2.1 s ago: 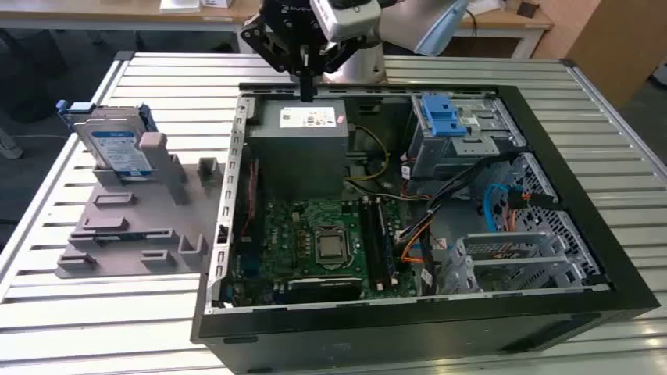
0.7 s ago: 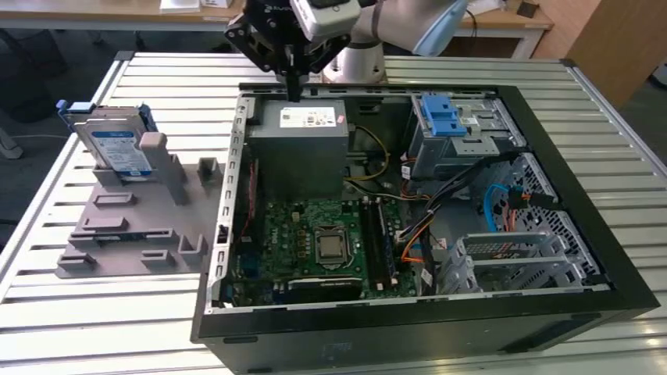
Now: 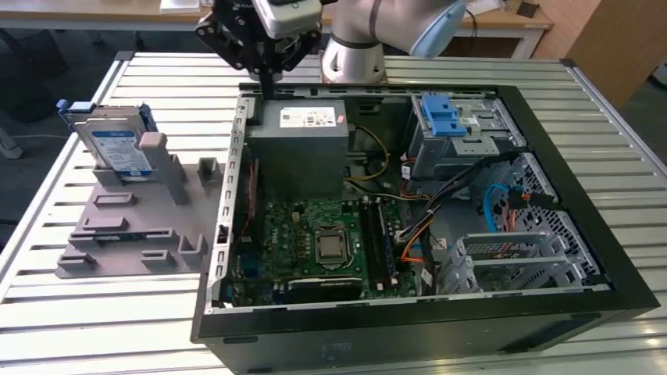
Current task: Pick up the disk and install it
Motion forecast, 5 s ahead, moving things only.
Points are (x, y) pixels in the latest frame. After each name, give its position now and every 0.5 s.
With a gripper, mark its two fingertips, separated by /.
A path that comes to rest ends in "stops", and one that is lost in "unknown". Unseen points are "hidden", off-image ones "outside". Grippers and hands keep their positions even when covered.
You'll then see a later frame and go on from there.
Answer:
gripper: (272, 98)/(271, 98) (259, 97)/(258, 97) (247, 96)/(246, 96) (233, 95)/(232, 95) (216, 95)/(216, 95) (202, 95)/(201, 95) (190, 93)/(189, 93) (176, 92)/(176, 92) (162, 92)/(162, 92) (147, 93)/(146, 93) (132, 94)/(132, 94)

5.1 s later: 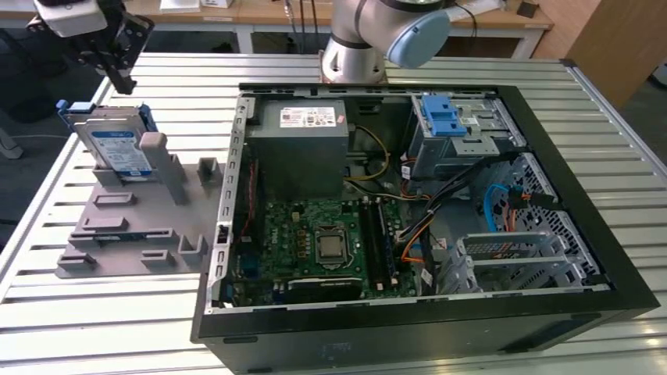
gripper: (129, 94)/(129, 94) (112, 95)/(112, 95) (95, 96)/(95, 96) (84, 97)/(83, 97) (78, 97)/(77, 97) stops

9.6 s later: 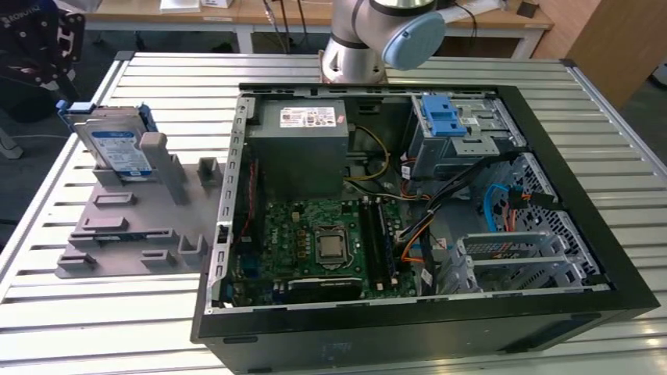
gripper: (73, 103)/(73, 103) (73, 104)/(73, 104) (73, 104)/(73, 104) (73, 105)/(73, 105) (75, 103)/(74, 104) (81, 100)/(75, 106) (85, 97)/(72, 113) (88, 99)/(74, 120) (88, 103)/(75, 123) (90, 107)/(77, 127) (93, 111)/(81, 132)

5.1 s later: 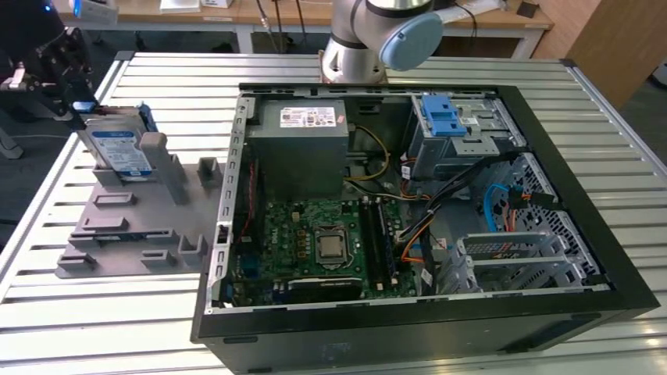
gripper: (93, 112)/(81, 132) (95, 114)/(83, 135) (96, 115)/(84, 135) (95, 117)/(84, 137) stops

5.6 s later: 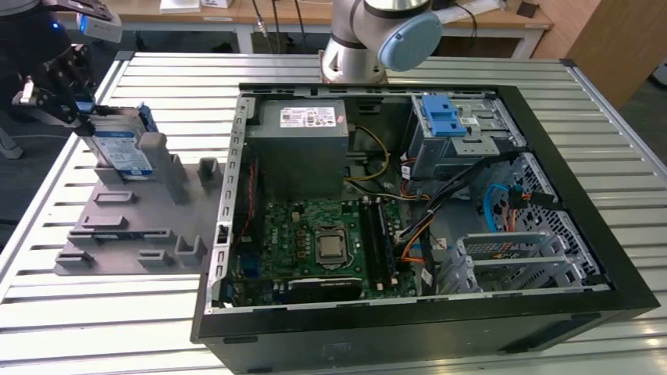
hard disk in blue caddy: (114, 141) (114, 139) (114, 137) (114, 136) (113, 136) (113, 136) (113, 136) (113, 136) (110, 132) (108, 128) (106, 125)
gripper: (96, 125)/(88, 138) (96, 124)/(88, 136) (94, 122)/(87, 134) (94, 121)/(87, 134) (96, 124)/(88, 137) (97, 123)/(88, 139) (96, 125)/(89, 138) (94, 123)/(87, 135) (91, 117)/(83, 130) (87, 111)/(79, 124) (84, 106)/(75, 119)

